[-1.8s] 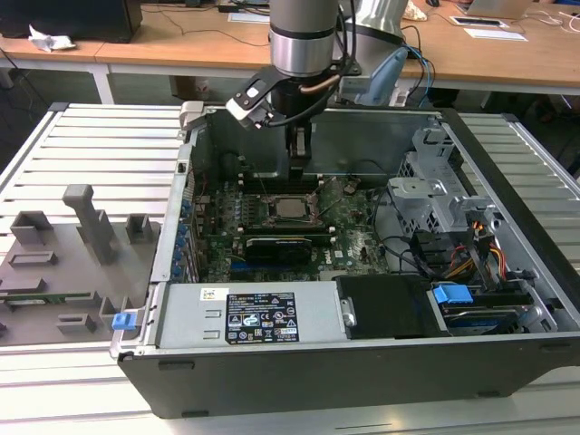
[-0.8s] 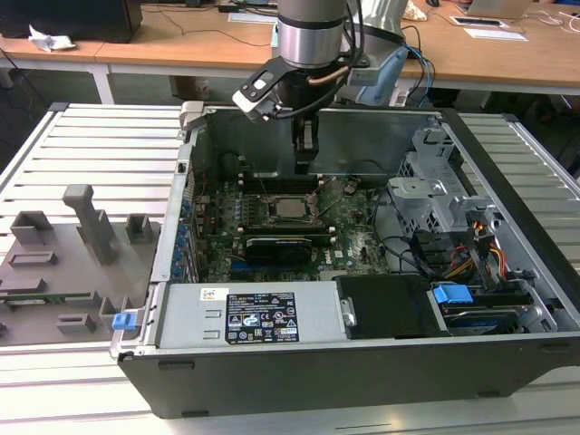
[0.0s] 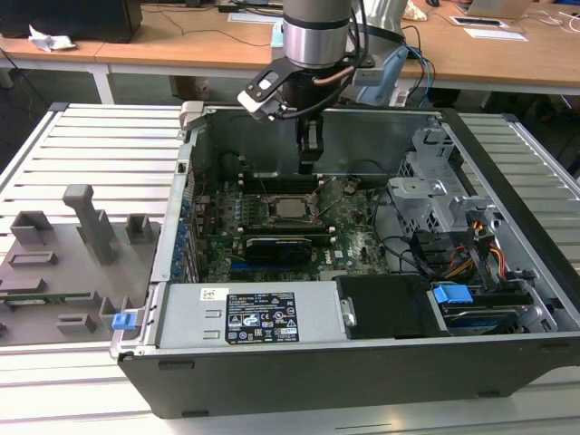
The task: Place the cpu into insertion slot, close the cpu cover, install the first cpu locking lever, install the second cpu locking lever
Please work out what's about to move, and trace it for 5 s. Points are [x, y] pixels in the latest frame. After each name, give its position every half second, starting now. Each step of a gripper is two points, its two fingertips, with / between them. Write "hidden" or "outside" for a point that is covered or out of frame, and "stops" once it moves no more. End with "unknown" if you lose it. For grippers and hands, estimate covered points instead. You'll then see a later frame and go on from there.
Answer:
gripper: [305, 175]/[305, 175] [308, 175]/[308, 175] [310, 175]/[310, 175] [313, 175]/[313, 175] [315, 175]/[315, 175] [318, 175]/[318, 175] [320, 175]/[320, 175] [323, 175]/[323, 175] [326, 175]/[326, 174] stops

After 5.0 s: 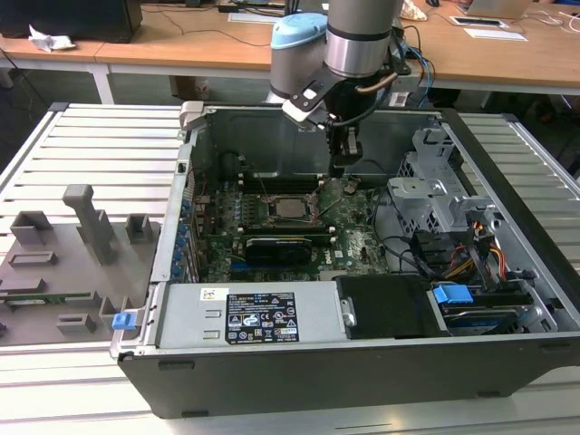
gripper: [330, 175]/[330, 175] [342, 184]/[342, 184] [346, 185]/[346, 185] [349, 186]/[349, 185] [350, 187]/[350, 187] [350, 190]/[350, 189] [345, 190]/[345, 190] [343, 190]/[343, 190] [341, 190]/[341, 190] stops

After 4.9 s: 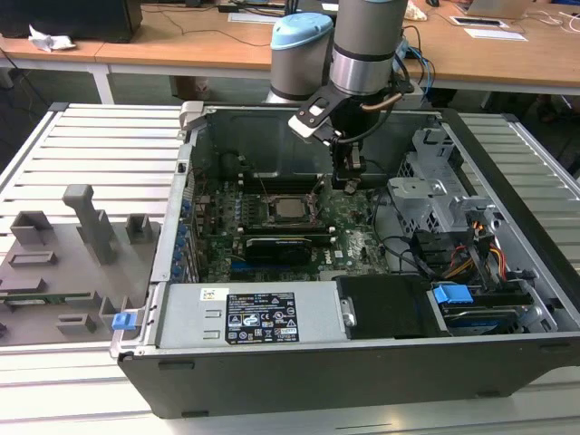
metal CPU socket cover: [320, 194] [317, 194] [314, 193] [306, 198] [296, 205] [292, 208] stops
gripper: [338, 190]/[338, 190] [333, 190]/[333, 190] [330, 190]/[330, 190] [327, 190]/[327, 190] [322, 190]/[322, 190] [318, 190]/[317, 190] [315, 191]/[315, 191] [311, 195]/[311, 195] [304, 197]/[304, 197] stops

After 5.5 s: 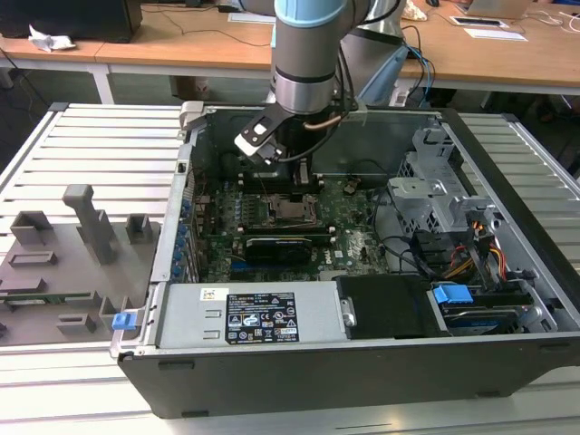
gripper: [297, 202]/[297, 202] [290, 203]/[290, 203] [285, 204]/[285, 204] [281, 206]/[281, 206] [280, 208]/[280, 208] [280, 210]/[280, 210] [280, 211]/[280, 210] [283, 210]/[283, 210] stops

